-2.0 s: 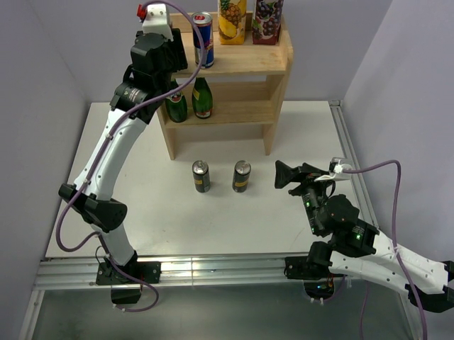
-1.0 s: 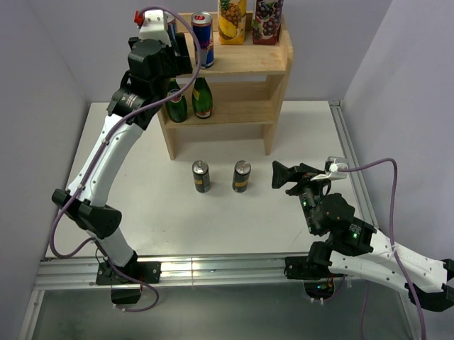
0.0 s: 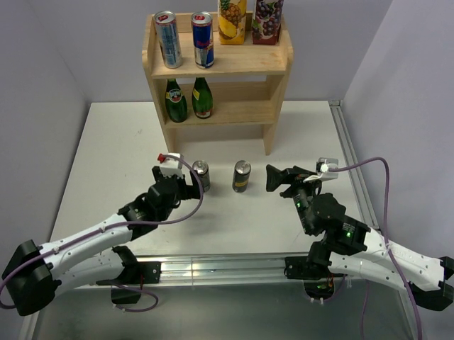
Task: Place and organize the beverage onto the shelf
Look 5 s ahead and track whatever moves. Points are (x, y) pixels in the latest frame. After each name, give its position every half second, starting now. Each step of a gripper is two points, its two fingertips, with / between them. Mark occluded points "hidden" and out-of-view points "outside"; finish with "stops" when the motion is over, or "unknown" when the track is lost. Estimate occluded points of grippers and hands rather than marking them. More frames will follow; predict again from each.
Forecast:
black can with yellow band: (201, 176) (201, 176) (201, 176) (221, 146) (240, 117) (237, 100) stops
robot's left gripper: (177, 176)/(201, 178) (191, 177)/(213, 178) (196, 173)/(211, 173) (209, 155)/(225, 156) (233, 108)/(250, 111) (229, 102)/(245, 104) (227, 101)/(243, 103) (218, 100)/(244, 101) (217, 105)/(243, 107) (215, 117)/(242, 119) (184, 147)/(211, 148)
robot's right gripper: (267, 164)/(292, 166) (268, 165)/(293, 167) (269, 167)/(294, 169) (269, 168)/(294, 170) (270, 169)/(295, 171) (274, 171)/(298, 174) (272, 172)/(297, 174) (271, 172)/(296, 174) (265, 173)/(290, 175) (257, 175)/(282, 174) (232, 189)/(253, 186)

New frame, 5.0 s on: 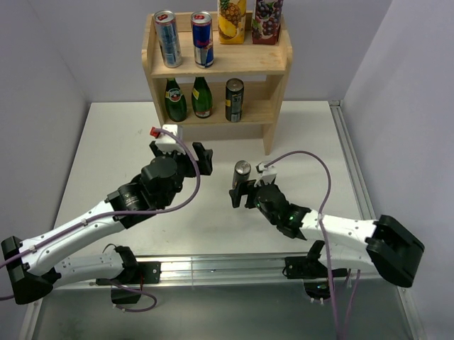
black can with yellow band: (241, 176) (241, 176) (242, 175) (247, 157) (260, 121) (266, 107) (259, 98) stops
robot's left gripper: (183, 149)/(211, 149) (176, 158)/(204, 158) (172, 160)/(199, 160) (170, 160)/(197, 160) (167, 159)/(194, 158) stops
robot's right gripper: (231, 190)/(252, 186) (229, 181)/(251, 180) (231, 174)/(247, 174) (236, 159)/(253, 159) (249, 119)/(268, 120) (257, 105)/(275, 106) (249, 97)/(267, 99) (248, 98)/(265, 99) (245, 93)/(271, 96) (248, 94)/(274, 97) (252, 98)/(279, 103)

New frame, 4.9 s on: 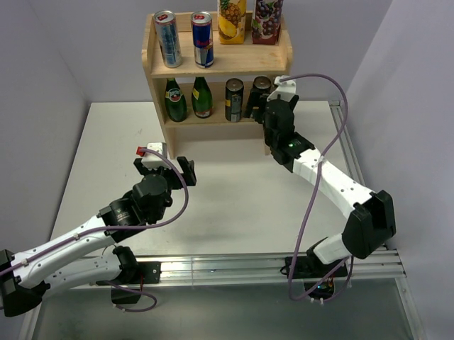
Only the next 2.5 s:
robot's left gripper: (164, 162)/(192, 160) (165, 162)/(193, 161) (160, 165)/(187, 163) (145, 140)/(170, 140) (151, 138)/(177, 140) unknown
robot's right gripper: (251, 99)/(278, 103) (254, 107)/(280, 111) (260, 164)/(284, 162) (282, 154)/(306, 153) (281, 154)/(305, 151) unknown

